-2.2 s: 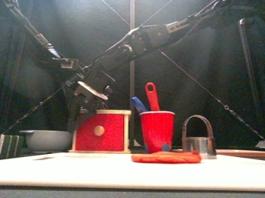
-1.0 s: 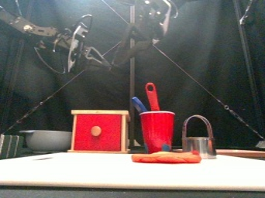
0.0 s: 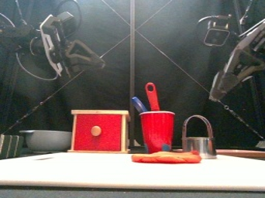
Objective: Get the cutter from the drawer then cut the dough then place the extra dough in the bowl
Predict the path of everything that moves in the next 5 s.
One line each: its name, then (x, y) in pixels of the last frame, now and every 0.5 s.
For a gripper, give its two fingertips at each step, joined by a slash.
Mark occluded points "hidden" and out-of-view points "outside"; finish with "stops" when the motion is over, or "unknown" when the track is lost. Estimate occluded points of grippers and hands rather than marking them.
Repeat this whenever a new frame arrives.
round metal cutter with handle: (199, 141) (199, 141) (199, 141) (198, 140) (196, 138) (184, 128) (170, 116) (164, 117) (160, 124) (157, 132) (159, 133)
left gripper: (104, 64)/(103, 67) (107, 72)/(105, 75) (109, 79)/(108, 83) (109, 82)/(107, 85) (109, 83)/(107, 86) (109, 83)/(107, 86) (108, 83)/(106, 87) (108, 84)/(106, 87) (108, 84)/(105, 88) stops
right gripper: (212, 100)/(210, 98) (212, 113)/(208, 110) (211, 126)/(206, 122) (209, 132)/(204, 129) (206, 132)/(203, 130) (192, 118)/(189, 117) (178, 105)/(176, 104) (172, 105)/(169, 104) (168, 113)/(166, 111) (165, 121)/(162, 119) (168, 117)/(165, 114)

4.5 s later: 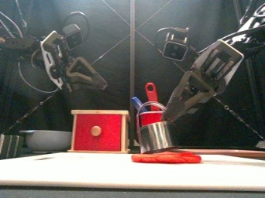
left gripper: (107, 85)/(104, 88) (107, 85)/(104, 88) (106, 85)/(104, 88) (109, 75)/(109, 84) (115, 63)/(117, 80) (127, 77)/(125, 92) (137, 89)/(132, 102) (143, 98)/(136, 110) (149, 107)/(140, 118) (151, 110)/(142, 120) (153, 113)/(143, 121)
right gripper: (165, 121)/(162, 119) (168, 117)/(165, 114) (174, 104)/(170, 101) (198, 79)/(192, 76) (217, 78)/(210, 74) (203, 91)/(197, 87) (191, 101)/(186, 98) (183, 108)/(179, 104) (176, 114)/(171, 111) (172, 118)/(169, 114) (169, 121)/(167, 118)

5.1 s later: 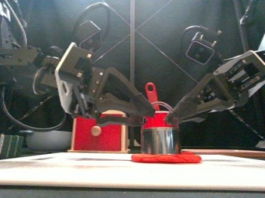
round metal cutter with handle: (161, 134) (161, 134) (161, 135) (161, 135) (161, 136) (161, 137) (161, 138) (161, 139) stops
left gripper: (154, 113)/(143, 122) (153, 117)/(144, 123) (152, 120)/(144, 125) (151, 123)/(144, 127) (151, 124)/(144, 128) (151, 126)/(144, 130) (152, 128)/(144, 132) (153, 129)/(144, 133) stops
right gripper: (168, 122)/(166, 119) (168, 122)/(166, 120) (169, 124)/(167, 122) (170, 125)/(167, 124) (170, 127)/(167, 125) (169, 129)/(167, 126) (170, 130)/(167, 129) (170, 132)/(167, 130) stops

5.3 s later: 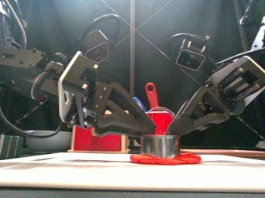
round metal cutter with handle: (161, 140) (161, 140) (161, 139) (161, 139) (161, 139) (161, 139) (161, 139) (160, 138) (160, 136) (163, 131) (175, 126)
left gripper: (155, 130)/(145, 134) (157, 128)/(144, 133) (149, 123)/(142, 130) (146, 116)/(140, 125) (141, 126)/(136, 132) (140, 140)/(137, 144) (144, 148)/(140, 151) (143, 151)/(139, 153) (142, 153)/(138, 155) (144, 153)/(139, 155) (146, 150)/(141, 152)
right gripper: (169, 133)/(166, 132) (173, 133)/(167, 131) (173, 132)/(167, 130) (171, 130)/(165, 127) (165, 126)/(161, 122) (161, 122)/(157, 118) (160, 122)/(157, 118) (159, 121)/(156, 118) (157, 119)/(155, 116) (159, 114)/(157, 112) (170, 110)/(167, 108)

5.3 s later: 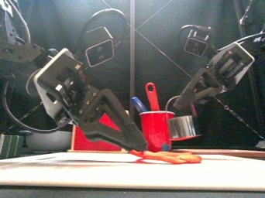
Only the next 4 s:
round metal cutter with handle: (183, 123) (196, 141) stops
flat orange-red dough: (166, 157) (161, 148) (161, 148) (161, 158) stops
left gripper: (147, 148)/(142, 150) (144, 117)/(140, 125) (146, 111)/(140, 120) (151, 112)/(148, 119) (159, 134)/(156, 138) (165, 144)/(162, 147) (167, 148)/(162, 149) (170, 155)/(162, 154) (170, 155)/(164, 155)
right gripper: (176, 108)/(173, 105) (187, 122)/(184, 120) (188, 126)/(185, 124) (188, 126)/(185, 124) (188, 125)/(184, 122) (186, 119)/(183, 117) (190, 121)/(187, 118) (193, 122)/(189, 119) (193, 122)/(190, 119)

